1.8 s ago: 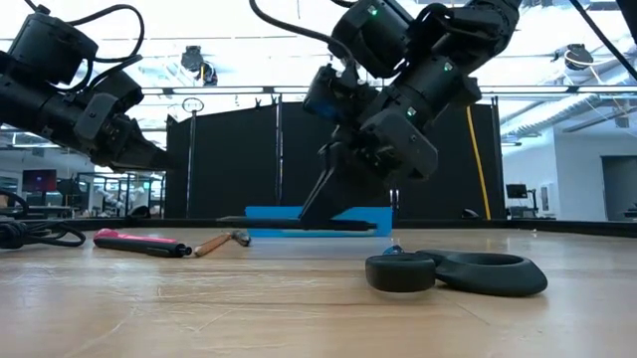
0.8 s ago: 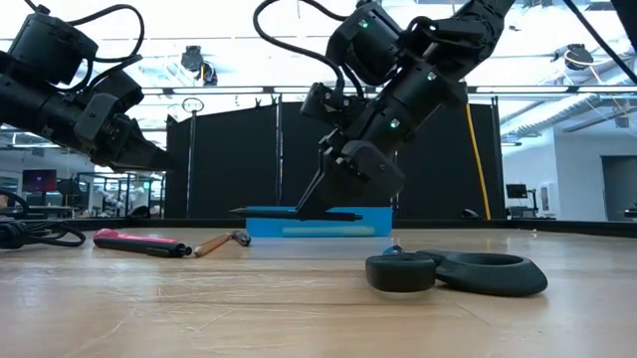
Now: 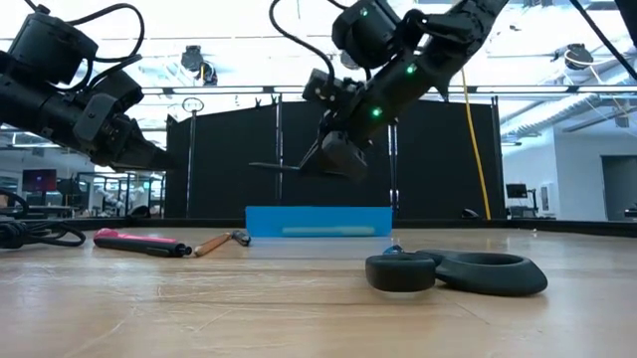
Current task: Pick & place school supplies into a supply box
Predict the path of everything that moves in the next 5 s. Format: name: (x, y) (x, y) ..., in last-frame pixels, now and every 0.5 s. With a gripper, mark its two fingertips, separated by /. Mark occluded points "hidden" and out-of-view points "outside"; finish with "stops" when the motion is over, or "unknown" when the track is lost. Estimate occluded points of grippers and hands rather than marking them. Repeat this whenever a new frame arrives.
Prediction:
black pen: (302, 170) (312, 183) (316, 187) (315, 186) hidden hidden hidden hidden hidden hidden hidden
robot's right gripper: (295, 166)/(295, 166) (310, 180)/(310, 180) (311, 183)/(312, 181) (310, 182)/(312, 180) (305, 183)/(309, 181) (304, 184)/(310, 180) (272, 155)/(280, 156) (259, 142)/(269, 147) (237, 170)/(249, 176) (221, 216)/(235, 214) (224, 215)/(239, 214)

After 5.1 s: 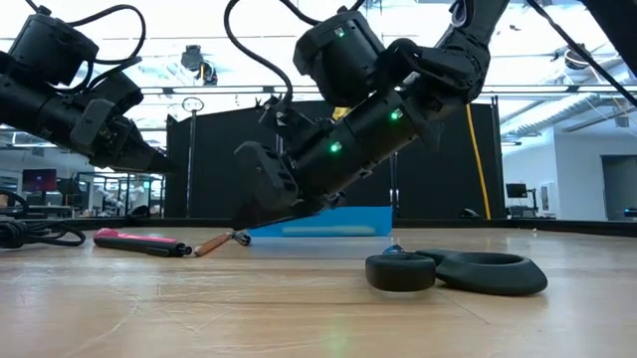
black pen: (240, 238) (240, 238) (239, 238) (237, 239) (238, 239) (238, 239) (238, 239) (238, 239) (235, 239) (228, 239) (225, 239)
orange pencil: (213, 244) (213, 244) (212, 244) (214, 245) (224, 245) (227, 245) (227, 245) (227, 245) (228, 245) (230, 246) (234, 247)
robot's right gripper: (223, 217)/(238, 217) (223, 224)/(238, 225) (230, 240)/(244, 241) (254, 254)/(265, 253) (284, 209)/(295, 206) (232, 200)/(247, 200) (229, 204)/(244, 202) (221, 231)/(237, 229) (230, 245)/(239, 244) (225, 247)/(227, 247) (219, 232)/(221, 232)

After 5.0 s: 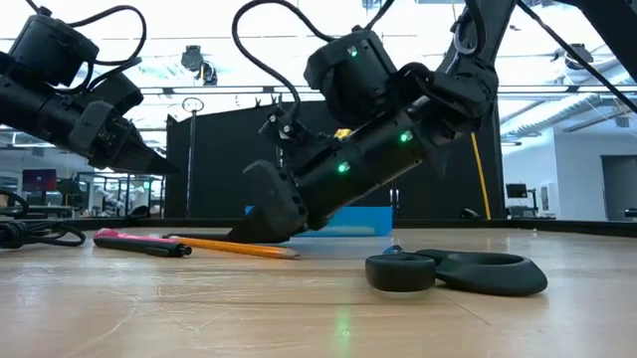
black pen: (225, 239) (244, 203) (273, 185) (296, 194) (312, 201) hidden hidden hidden hidden hidden hidden
robot's right gripper: (219, 232)/(221, 232) (228, 202)/(230, 201) (268, 179)/(270, 178) (287, 191)/(289, 190) (299, 197)/(304, 193) (303, 199)/(311, 192) (293, 180)/(301, 173) (268, 155)/(278, 151) (241, 144)/(252, 144) (240, 143)/(251, 144) (227, 165)/(238, 167)

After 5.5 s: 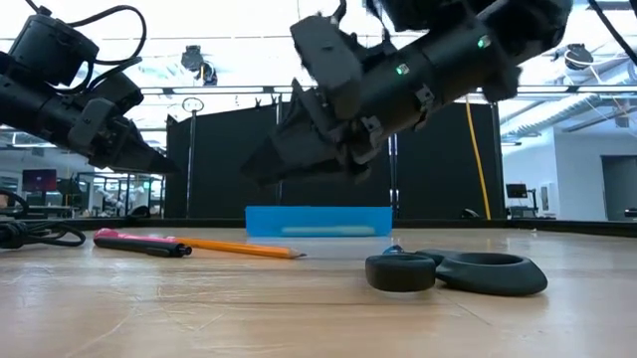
robot's right gripper: (218, 166)/(229, 172) (231, 183)/(248, 186) (222, 216)/(247, 218) (234, 240)/(254, 241) (242, 247)/(254, 247) (250, 250)/(251, 250) (249, 245)/(249, 245) (245, 229)/(245, 229) (241, 216)/(241, 216) (242, 164)/(242, 164) (218, 155)/(225, 159)

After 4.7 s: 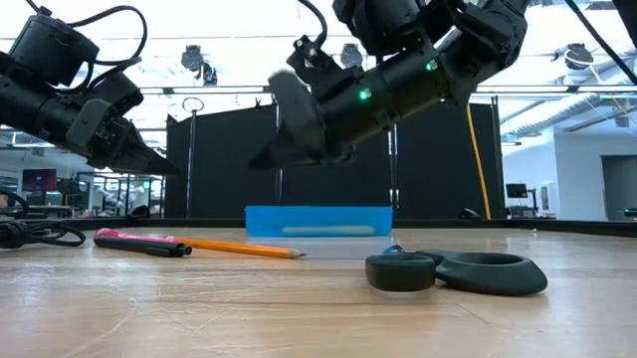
orange pencil: (236, 248) (236, 248) (236, 248) (237, 247) (241, 245) (245, 245) (251, 244) (263, 239) (276, 215) (288, 191) (301, 184)
robot's right gripper: (241, 160)/(241, 160) (208, 154)/(228, 162) (198, 209)/(230, 211) (181, 238)/(212, 241) (208, 263)/(227, 260) (248, 295)/(249, 294) (231, 260)/(232, 260) (227, 236)/(228, 236) (222, 189)/(223, 189) (254, 181)/(255, 180) (290, 171)/(291, 171)

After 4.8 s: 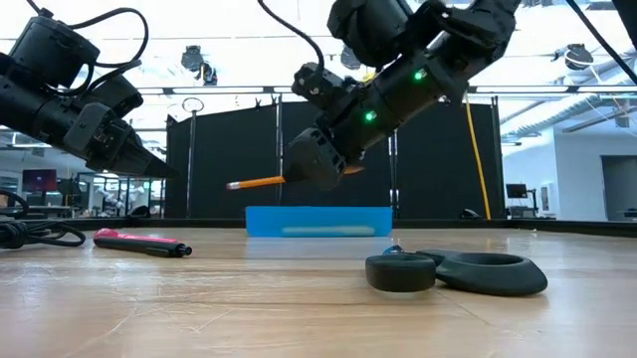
orange pencil: (296, 177) (309, 195) (322, 213) (330, 224) stops
robot's left gripper: (171, 173)/(170, 172) (171, 173)/(170, 172) (171, 173)/(170, 172) (171, 173)/(170, 172) (174, 168)/(173, 167) (175, 164)/(175, 163) (177, 161)/(176, 160) (169, 175)/(169, 174) (169, 177)/(168, 176) (167, 179)/(167, 178) (165, 182)/(165, 181)
robot's right gripper: (279, 172)/(279, 172) (299, 177)/(300, 177) (300, 179)/(306, 177) (256, 137)/(262, 136) (206, 105)/(214, 110) (151, 116)/(163, 124) (137, 126)/(154, 134) (68, 180)/(96, 181) (57, 221)/(91, 220) (72, 242)/(104, 239) (105, 197)/(131, 196)

